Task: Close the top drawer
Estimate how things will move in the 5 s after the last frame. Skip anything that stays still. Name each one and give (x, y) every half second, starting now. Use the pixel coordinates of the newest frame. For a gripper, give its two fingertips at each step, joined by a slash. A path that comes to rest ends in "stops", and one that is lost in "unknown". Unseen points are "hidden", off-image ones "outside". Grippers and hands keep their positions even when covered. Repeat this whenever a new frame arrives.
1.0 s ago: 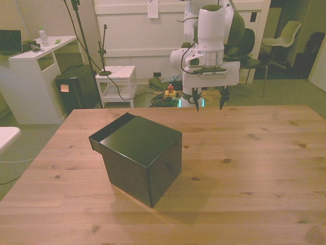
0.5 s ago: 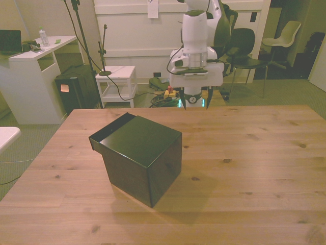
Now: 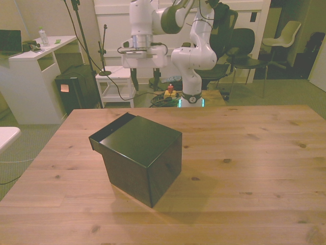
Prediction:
black top drawer: (129, 139) (129, 139) (129, 139) (129, 139) (129, 139) (129, 139) (129, 139) (129, 139) (131, 140) (134, 142) (138, 144)
gripper: (142, 90)/(158, 90) (102, 88)/(116, 89) (78, 91)/(93, 94) (68, 98)/(86, 101) (71, 100)/(89, 104) (75, 104)/(89, 106) (86, 119)/(94, 120) (98, 130)/(98, 130) (104, 135)/(104, 135) (109, 141)/(109, 141) (109, 141)/(109, 141)

